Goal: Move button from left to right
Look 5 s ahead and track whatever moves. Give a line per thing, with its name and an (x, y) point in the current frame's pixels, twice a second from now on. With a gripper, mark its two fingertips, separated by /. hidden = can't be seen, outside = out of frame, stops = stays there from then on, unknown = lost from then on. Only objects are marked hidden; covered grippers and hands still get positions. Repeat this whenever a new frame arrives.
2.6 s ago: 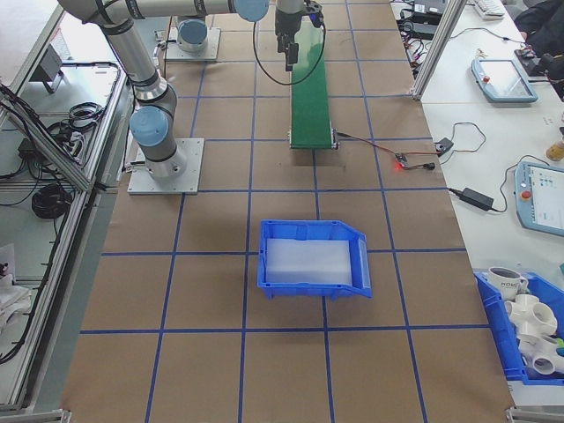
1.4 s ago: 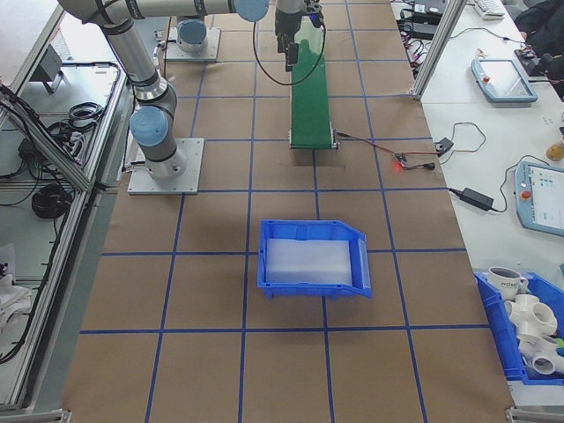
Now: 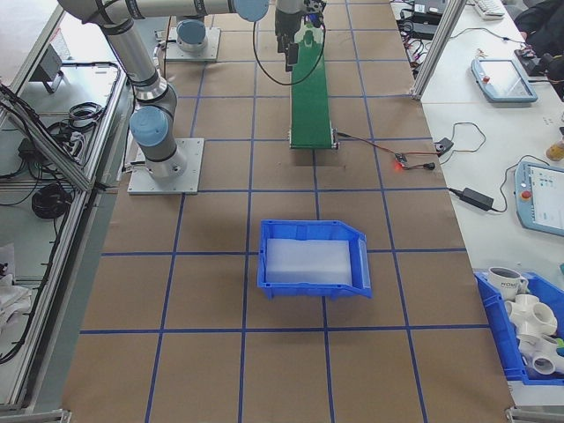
green push button with white base: (308, 25) (307, 26) (306, 27) (305, 28) hidden hidden hidden hidden hidden hidden (306, 88)
black robot gripper: (289, 71)/(289, 63) (289, 71)/(289, 63) (289, 71)/(289, 63) (289, 72)/(289, 63) (292, 79)/(292, 69) (295, 85)/(295, 76) (298, 92)/(297, 83) (302, 101)/(302, 91) (306, 109)/(306, 99) (309, 111)/(309, 101) (309, 106)/(309, 96)

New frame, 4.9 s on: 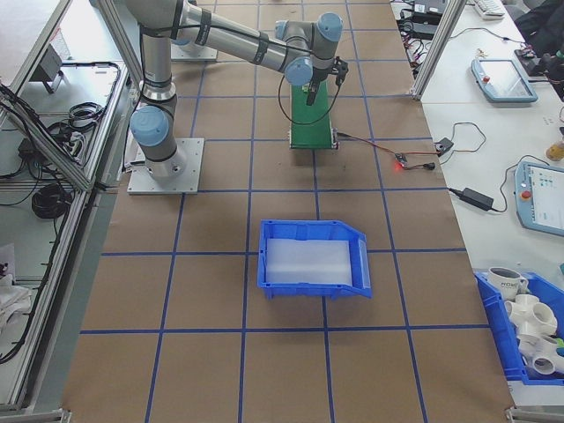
green push button with white base: (306, 87) (306, 94) (307, 100) (312, 112) (319, 125) (314, 175) (308, 233) (310, 251) (314, 261) stops
black robot gripper: (309, 106)/(309, 96) (309, 106)/(309, 98) (309, 107)/(309, 99) (315, 117)/(313, 110) (321, 131)/(320, 124) (318, 180)/(314, 174) (312, 238)/(305, 232) (315, 254)/(306, 251) (320, 259)/(306, 257) (327, 231)/(296, 222) (315, 158)/(295, 142)

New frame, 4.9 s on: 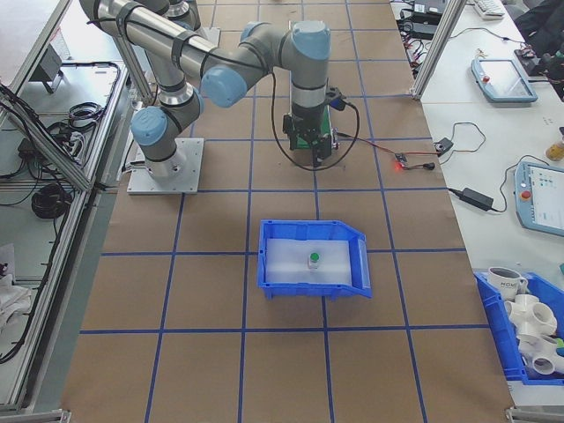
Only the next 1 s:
black robot gripper: (316, 167)/(294, 151) (310, 116)/(296, 101) (299, 83)/(293, 71)

